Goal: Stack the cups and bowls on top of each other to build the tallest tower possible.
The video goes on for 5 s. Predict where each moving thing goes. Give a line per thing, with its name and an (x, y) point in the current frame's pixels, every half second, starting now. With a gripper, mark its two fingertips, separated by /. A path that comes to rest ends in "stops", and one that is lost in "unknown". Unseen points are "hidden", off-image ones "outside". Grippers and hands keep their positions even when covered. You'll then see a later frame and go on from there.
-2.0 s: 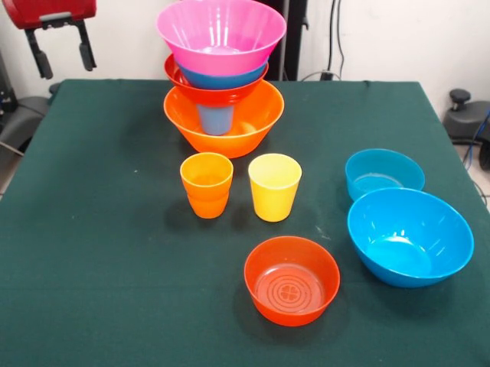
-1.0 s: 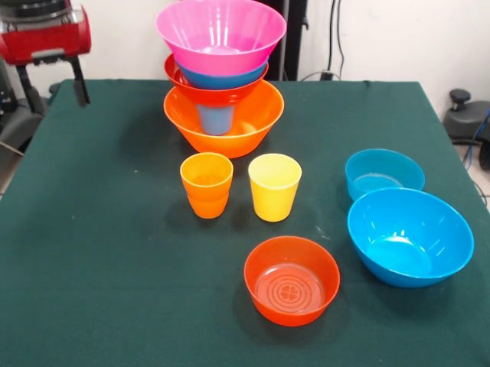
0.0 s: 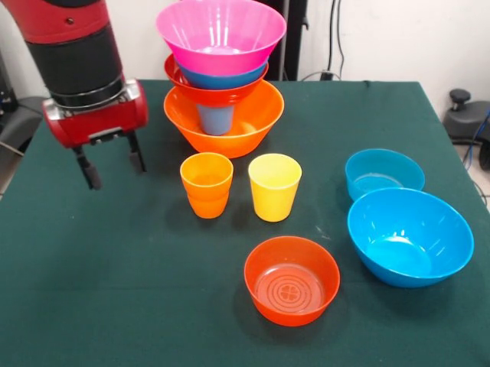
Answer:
gripper: (136, 175)/(103, 186) (162, 170)/(132, 181) (168, 173)/(138, 185) (180, 173)/(150, 185) (205, 163)/(175, 176) (212, 164)/(182, 178) (205, 164)/(176, 177) (198, 173)/(169, 185) (201, 185)/(173, 196) (203, 187)/(176, 199) (199, 196)/(171, 207)

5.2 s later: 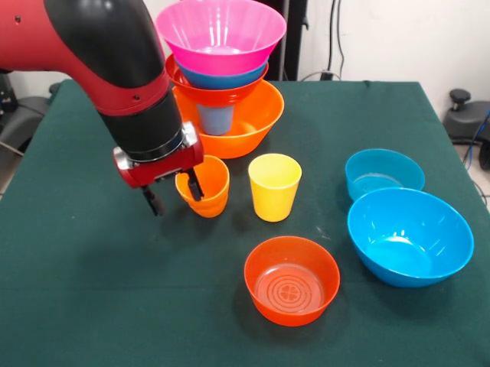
orange cup: (203, 186) (197, 190) (191, 205) (188, 202) (187, 205) (185, 207) (183, 206) (182, 205) (181, 203) (178, 201) (177, 200)
gripper: (197, 200)/(169, 211) (191, 207)/(164, 217) (186, 205)/(158, 214) (181, 193)/(153, 203) (170, 214)/(143, 222) (169, 228)/(142, 237) (167, 229)/(140, 237) (163, 224)/(136, 231) (158, 223)/(131, 228) (154, 229)/(126, 233) (139, 236)/(109, 239)

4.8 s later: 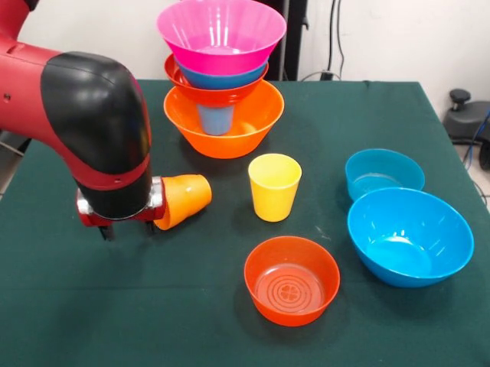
gripper: (149, 234)/(120, 238) (114, 224)/(83, 226) (64, 195)/(32, 197) (97, 193)/(68, 203) (163, 191)/(136, 208) (209, 178)/(184, 198) (224, 165)/(200, 186) (219, 160)/(196, 181) (199, 156)/(176, 176) (179, 164)/(155, 182) (161, 171)/(136, 188)

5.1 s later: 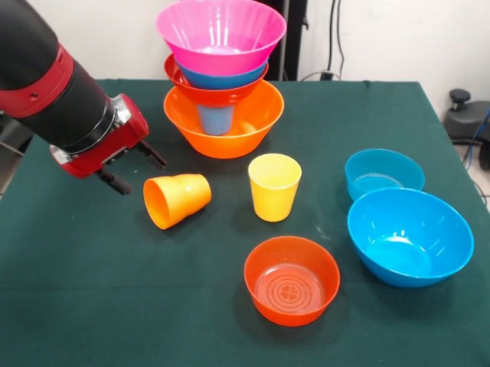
gripper: (161, 171)/(136, 188) (156, 169)/(131, 186) (156, 168)/(132, 185) (160, 170)/(138, 187) (170, 177)/(149, 194) (174, 179)/(153, 195) (176, 179)/(155, 196) (179, 180)/(159, 197) (193, 175)/(173, 194) (199, 176)/(179, 195) (199, 176)/(179, 195)

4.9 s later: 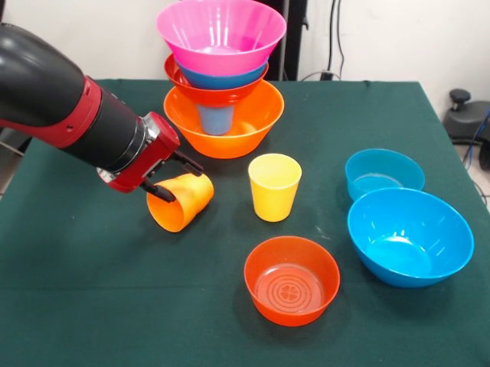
orange cup: (179, 201) (179, 201) (179, 200) (182, 194) (182, 190) (175, 195) (143, 203) (102, 196) (78, 155) (53, 90) (27, 52)
gripper: (199, 176)/(179, 195) (199, 177)/(179, 195) (209, 180)/(190, 198) (216, 186)/(202, 200) (211, 189)/(208, 192) (206, 189)/(205, 191) (170, 199)/(170, 199) (136, 191)/(136, 191) (119, 147)/(119, 147) (94, 76)/(94, 76) (59, 45)/(59, 45)

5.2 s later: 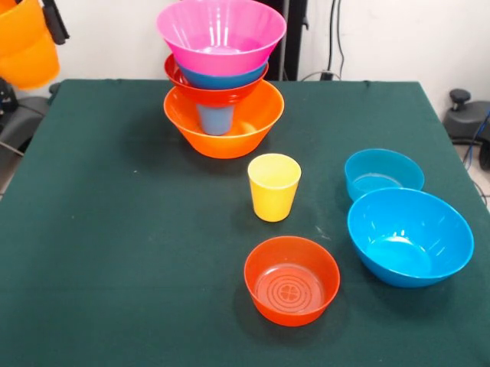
orange cup: (17, 40) (49, 16) (110, 3) (157, 2) (170, 4) (167, 3) (168, 1) (188, 1) (202, 2) (207, 3) (209, 4)
gripper: (58, 42)/(58, 42) (91, 16)/(91, 16) outside outside (200, 7)/(200, 7) outside outside outside outside outside (242, 8)/(242, 8)

